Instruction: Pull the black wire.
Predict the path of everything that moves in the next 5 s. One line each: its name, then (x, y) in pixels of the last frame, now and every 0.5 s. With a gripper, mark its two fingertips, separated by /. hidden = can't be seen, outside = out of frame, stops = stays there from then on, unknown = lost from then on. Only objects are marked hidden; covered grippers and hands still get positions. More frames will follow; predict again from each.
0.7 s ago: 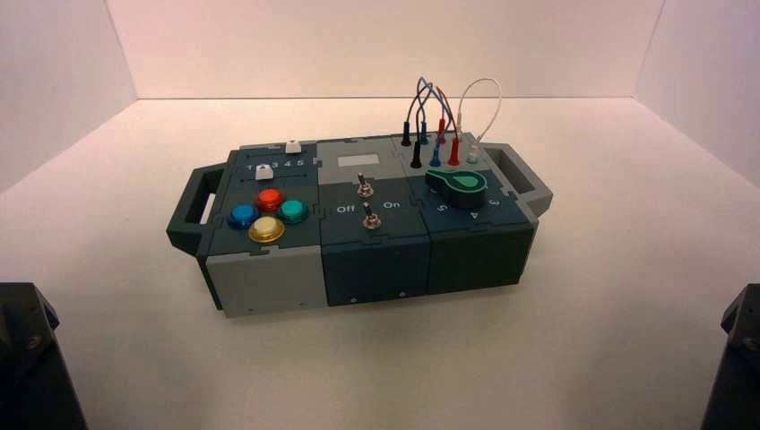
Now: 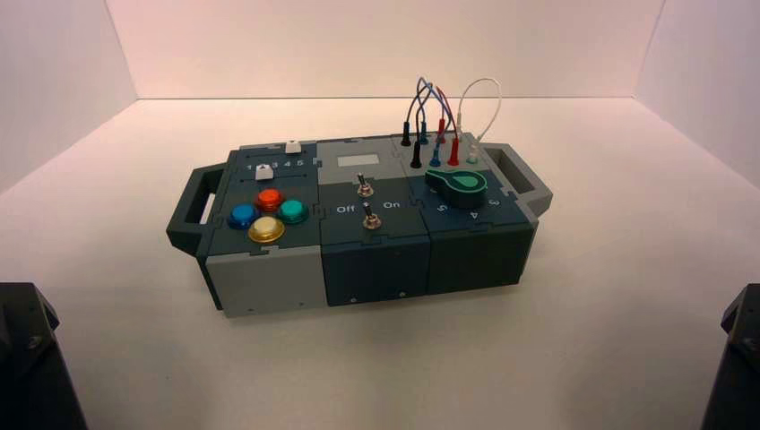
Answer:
robot's left gripper: outside outside outside outside (239, 79)/(239, 79) (249, 86)/(249, 86) (289, 114)/(289, 114) (281, 96)/(281, 96) (283, 111)/(283, 111) stops
robot's right gripper: outside outside outside (559, 20)/(608, 32) (515, 62)/(565, 66) (447, 78)/(505, 75) (418, 111)/(477, 102) (405, 134)/(463, 124) (392, 148)/(449, 136) (385, 146)/(440, 134) (390, 151)/(444, 139)

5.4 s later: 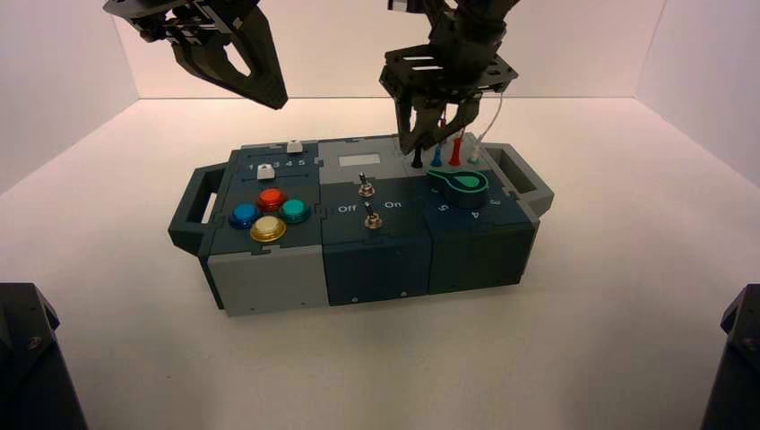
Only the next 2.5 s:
black wire with plugs: (416, 122) (417, 123) (423, 124) (427, 118) (424, 101) (423, 118)
robot's left gripper: (284, 106)/(284, 106) (283, 94)/(283, 94) (282, 94)/(282, 94) (282, 91)/(282, 91) (278, 86)/(278, 86) (274, 77)/(274, 77)
robot's right gripper: (387, 155)/(439, 144) (405, 161)/(427, 155) (417, 158)/(428, 154) (414, 128)/(425, 125) (413, 108)/(424, 105) (400, 94)/(445, 83)

